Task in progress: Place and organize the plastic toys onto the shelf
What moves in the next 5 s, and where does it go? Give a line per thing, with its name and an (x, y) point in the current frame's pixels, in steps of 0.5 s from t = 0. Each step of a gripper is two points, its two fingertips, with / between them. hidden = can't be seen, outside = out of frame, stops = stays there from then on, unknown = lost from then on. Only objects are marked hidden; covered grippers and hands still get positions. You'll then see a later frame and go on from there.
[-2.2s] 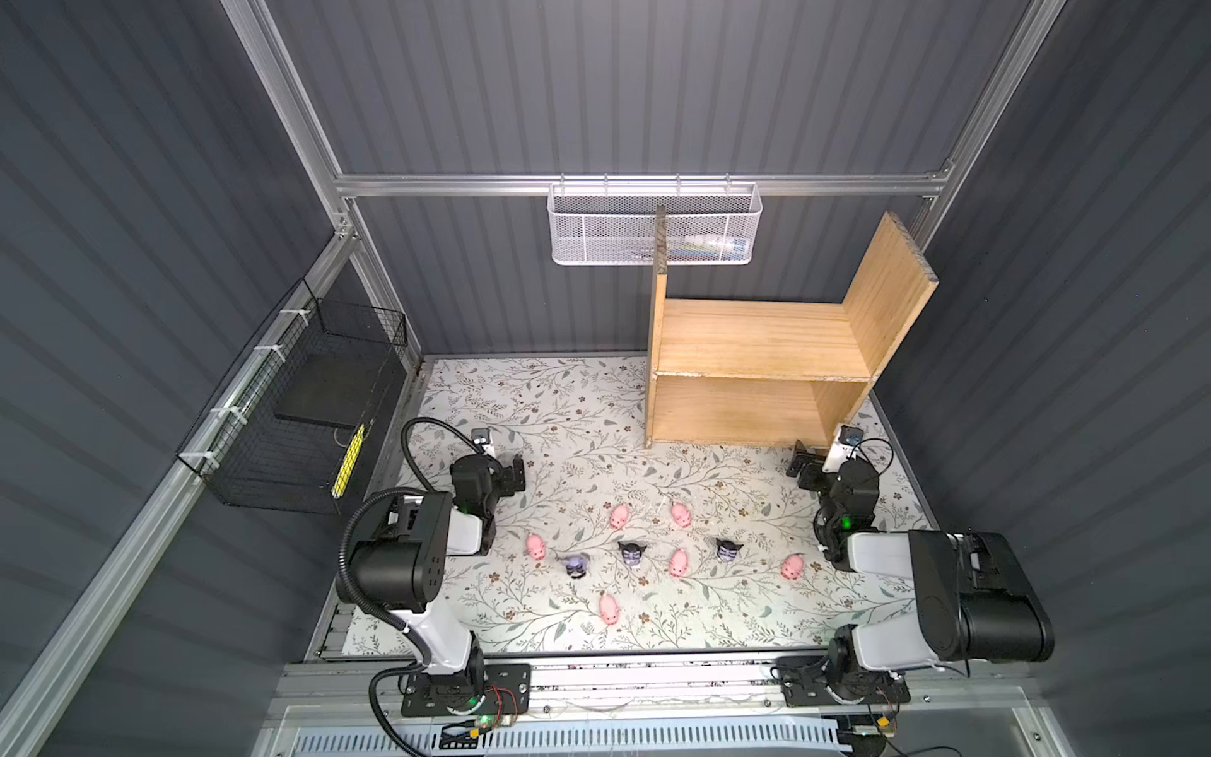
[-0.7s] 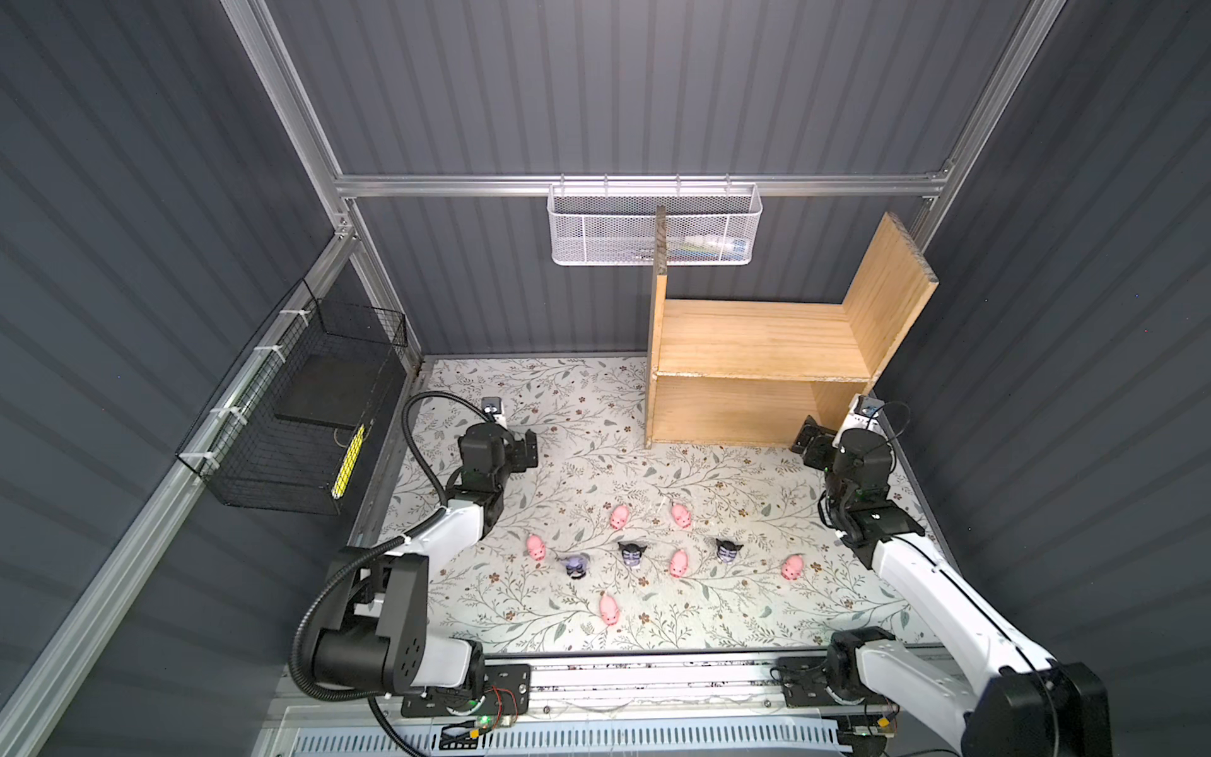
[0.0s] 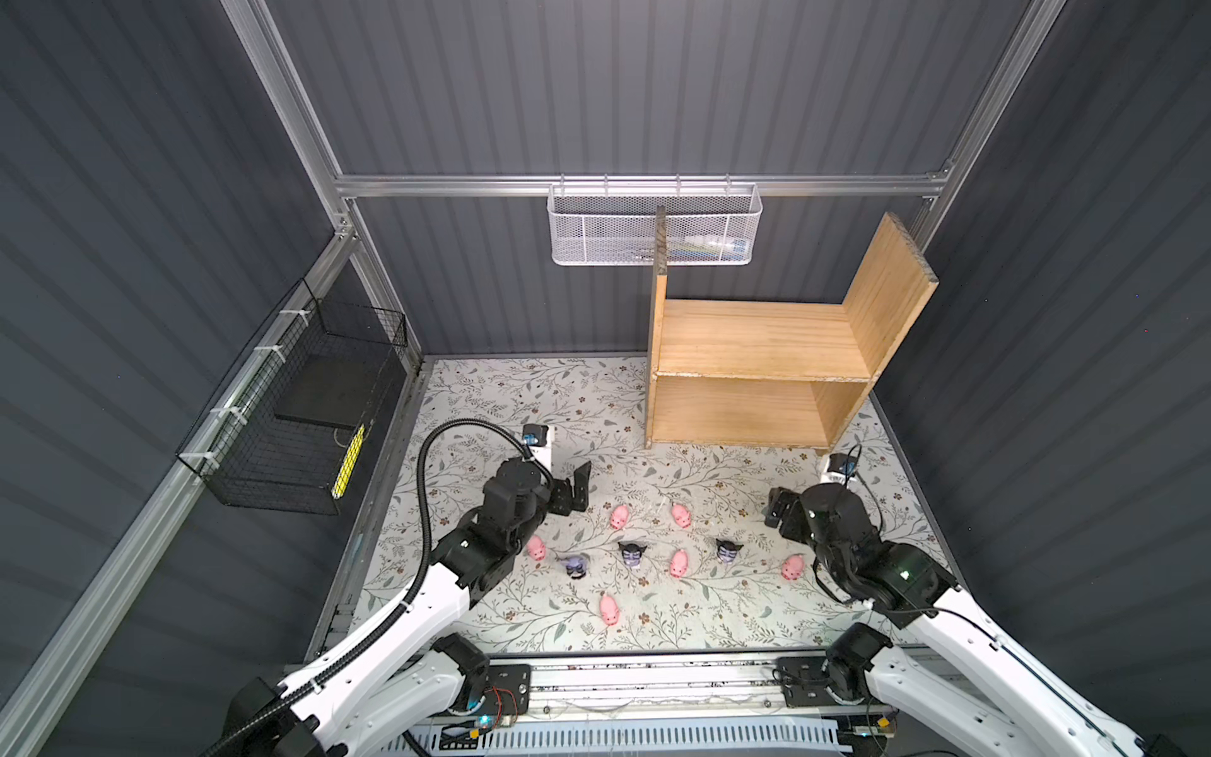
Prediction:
robot's left gripper: (540, 456)/(590, 465) (563, 469)/(614, 487) (555, 473)/(606, 491) (548, 475)/(600, 492) (547, 478)/(599, 494) (549, 478)/(600, 494) (550, 477)/(601, 493) (550, 477)/(601, 494) (553, 479)/(603, 497) (574, 465)/(623, 485) (593, 443)/(642, 466)
robot's right gripper: (772, 491)/(821, 506) (738, 535)/(789, 538) (715, 554)/(763, 557) (709, 550)/(751, 554) (712, 549)/(748, 553) (713, 548)/(743, 552) (714, 546)/(736, 548) (713, 544)/(733, 547) (714, 541)/(734, 542) (716, 519)/(736, 519) (718, 460)/(738, 459)

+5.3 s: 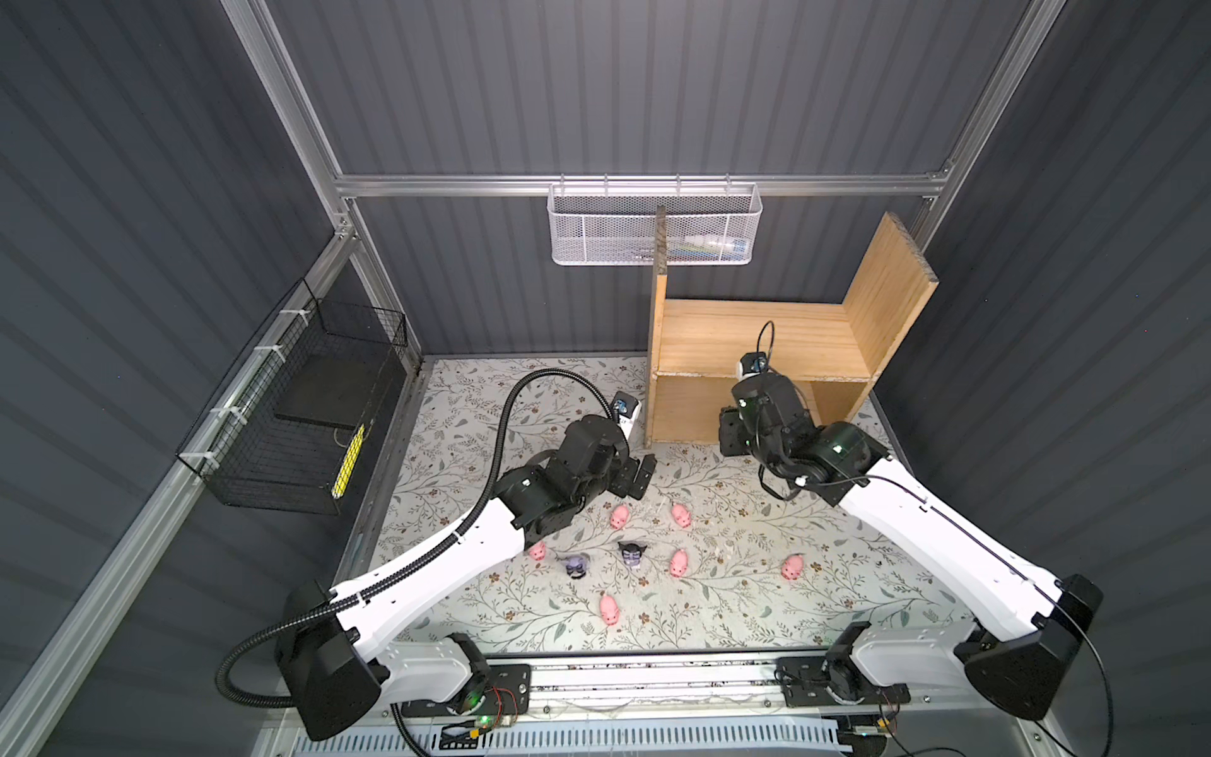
robot's right gripper: (723, 418)/(743, 416) (723, 347)/(743, 345) (684, 325)/(700, 323) (680, 323)/(695, 320) (681, 324)/(696, 318) (682, 324)/(700, 317) (676, 326)/(703, 316) (677, 332)/(714, 319) (686, 351)/(724, 337) (697, 349)/(737, 338) (706, 346)/(746, 337)

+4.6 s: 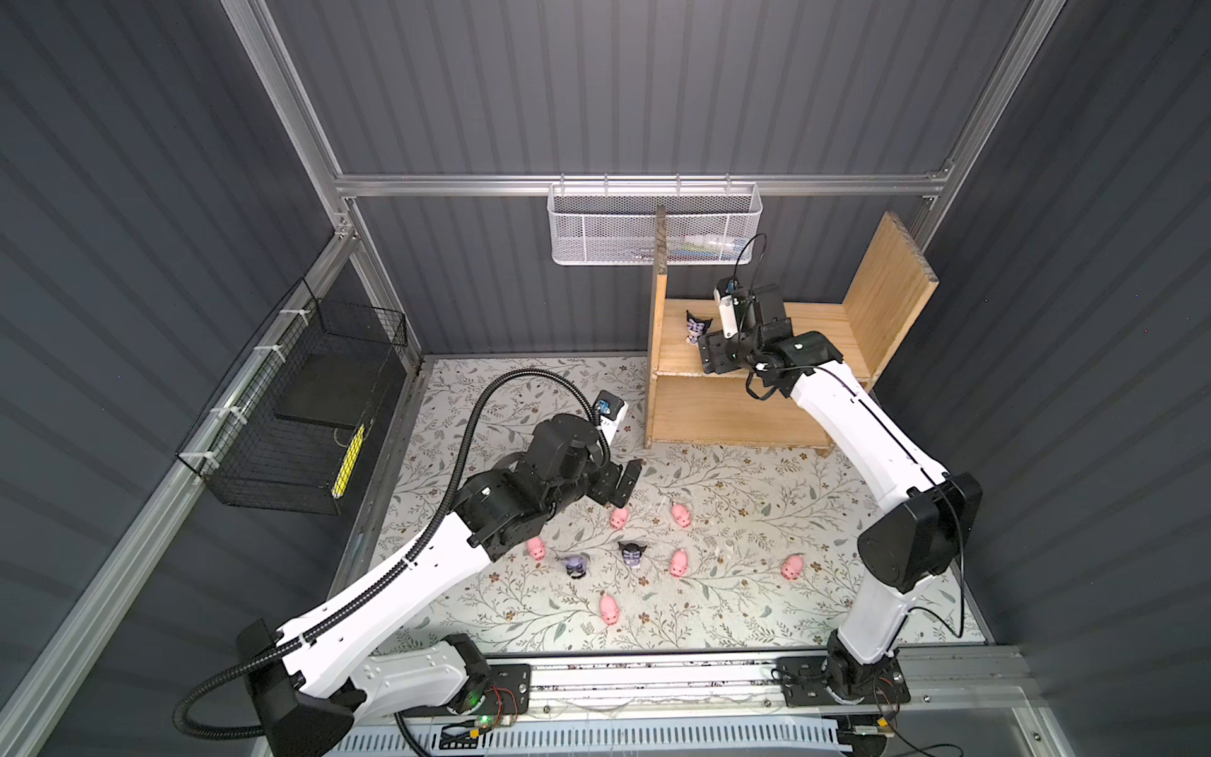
robot's left gripper: (590, 433)/(640, 463) (589, 433)/(639, 462) (590, 433)/(640, 463) (590, 433)/(640, 463) (590, 434)/(640, 463) (589, 434)/(639, 463) (589, 434)/(638, 463) (589, 435)/(639, 464) (589, 434)/(638, 463) (589, 436)/(638, 465) (569, 460)/(620, 484)
robot's right gripper: (701, 348)/(741, 337) (707, 346)/(747, 336) (704, 345)/(744, 337) (700, 341)/(739, 333) (701, 339)/(741, 332) (703, 339)/(743, 332) (702, 336)/(741, 329) (703, 333)/(742, 326) (701, 330)/(741, 323) (712, 337)/(753, 330) (725, 395)/(778, 386)

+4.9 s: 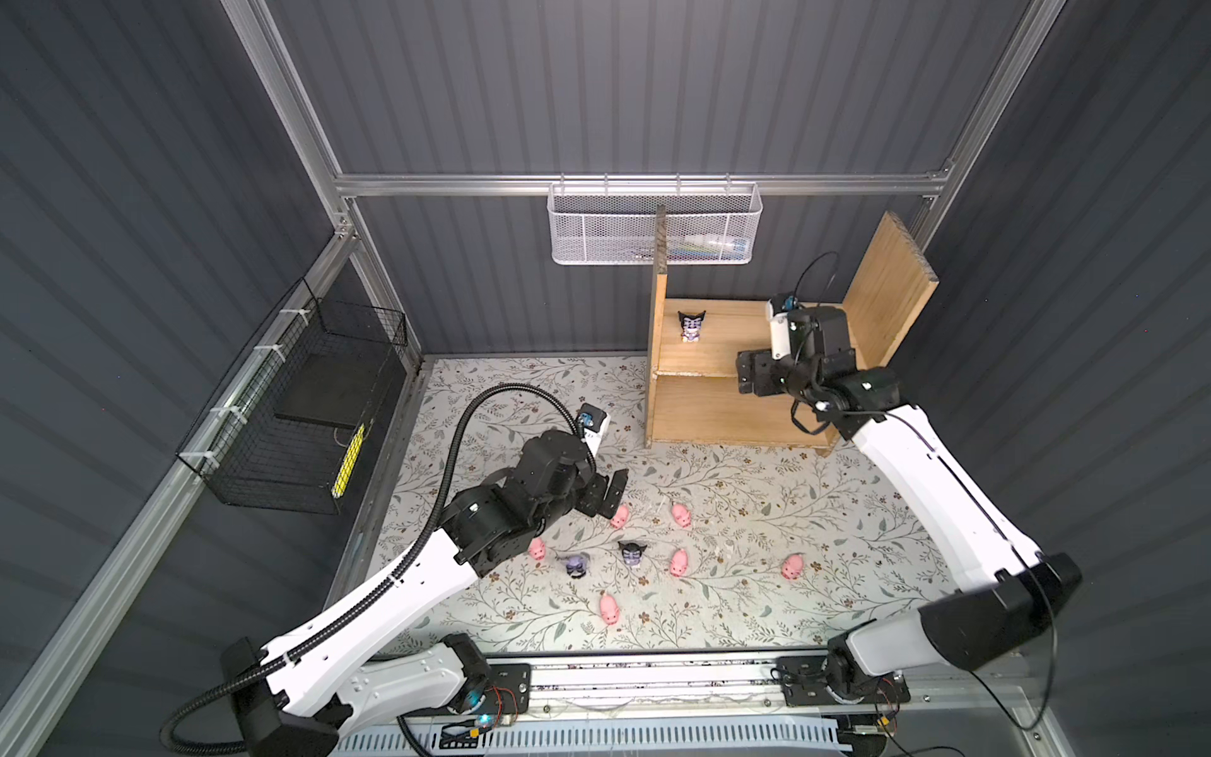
robot's left gripper: (575, 447)/(626, 473) (545, 512)/(595, 526) (528, 529)/(579, 534) (521, 525)/(574, 528) (513, 523)/(567, 524) stops
robot's right gripper: (735, 364)/(785, 358) (691, 507)/(741, 489) (649, 567)/(695, 546) (629, 570)/(675, 551) (621, 574)/(666, 558) (612, 574)/(653, 560) (613, 559)/(648, 551) (614, 559)/(644, 552) (614, 552)/(642, 547) (615, 546)/(634, 544) (619, 547)/(632, 545)

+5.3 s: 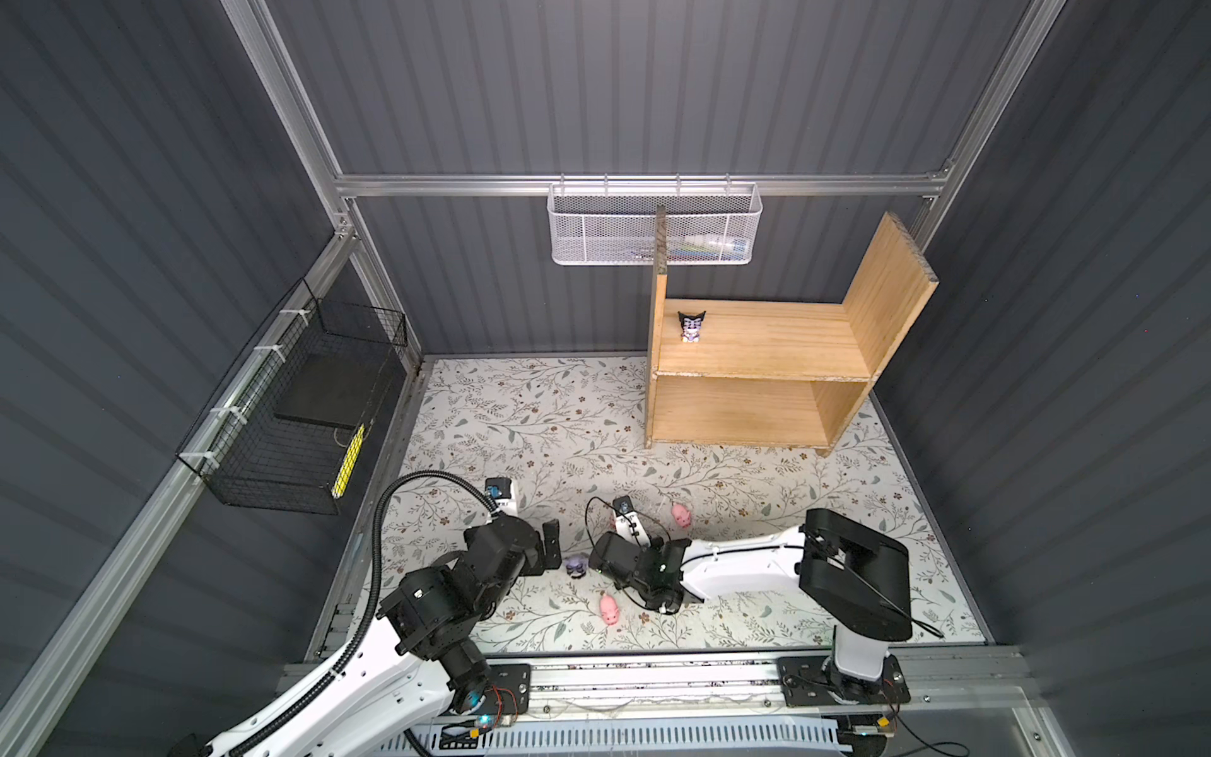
robot's left gripper: (504, 527)/(558, 525) (516, 511)/(570, 515) (584, 463)/(634, 484) (610, 431)/(657, 461) (613, 427)/(658, 461) (620, 424)/(664, 459) (616, 420)/(661, 456) stops
robot's right gripper: (621, 549)/(632, 545) (640, 520)/(649, 514) (701, 445)/(712, 440) (734, 362)/(744, 358) (720, 338)/(729, 334) (716, 341)/(727, 336) (714, 343)/(732, 335) (711, 344)/(736, 334) (713, 350)/(743, 338) (721, 355)/(753, 343) (734, 356)/(768, 345)

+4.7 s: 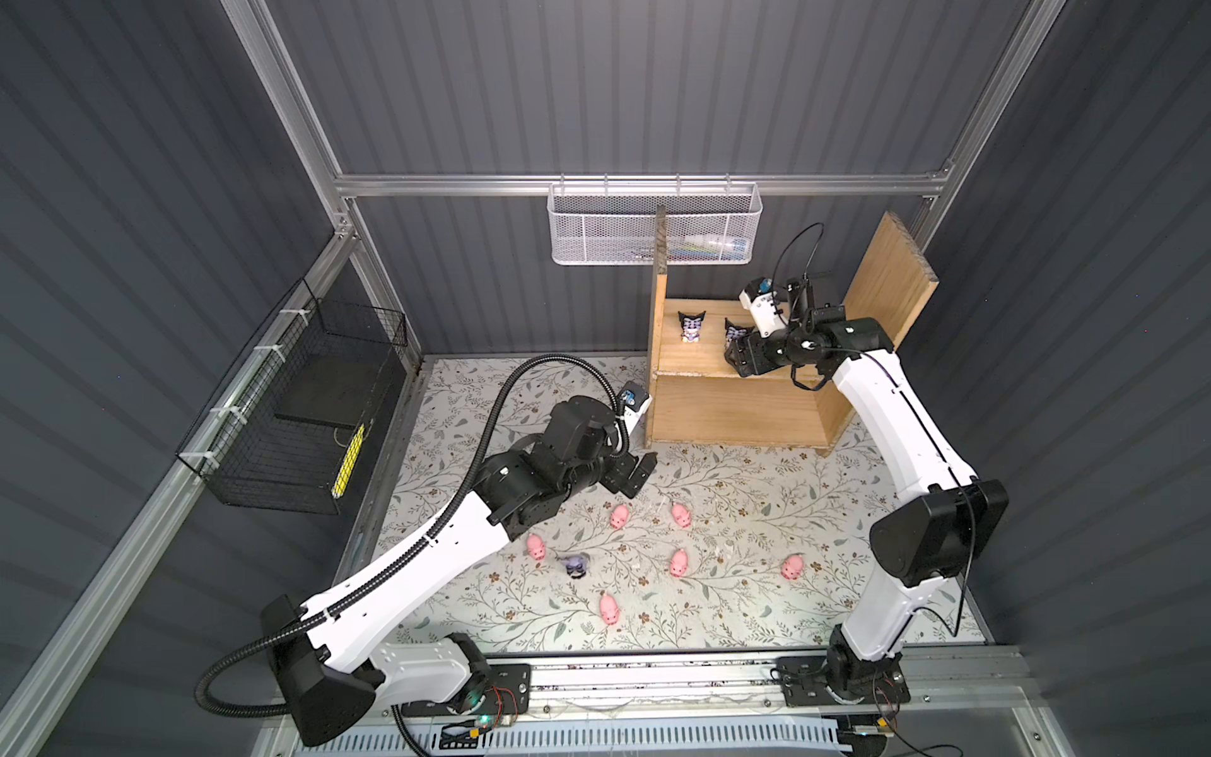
robot's left gripper: (609, 420)/(655, 456) (609, 420)/(655, 456) (609, 421)/(654, 457) (608, 421)/(654, 458) (605, 419)/(652, 456) (604, 420)/(651, 457) (604, 420)/(651, 457) (604, 420)/(651, 457) (602, 421)/(648, 458) (570, 430)/(622, 459) (534, 481)/(589, 496)
robot's right gripper: (725, 357)/(758, 346) (735, 355)/(769, 345) (737, 353)/(772, 344) (736, 351)/(770, 342) (731, 349)/(765, 341) (729, 346)/(763, 338) (731, 346)/(765, 338) (735, 345)/(769, 337) (739, 350)/(775, 342) (740, 373)/(780, 363) (702, 475)/(738, 458)

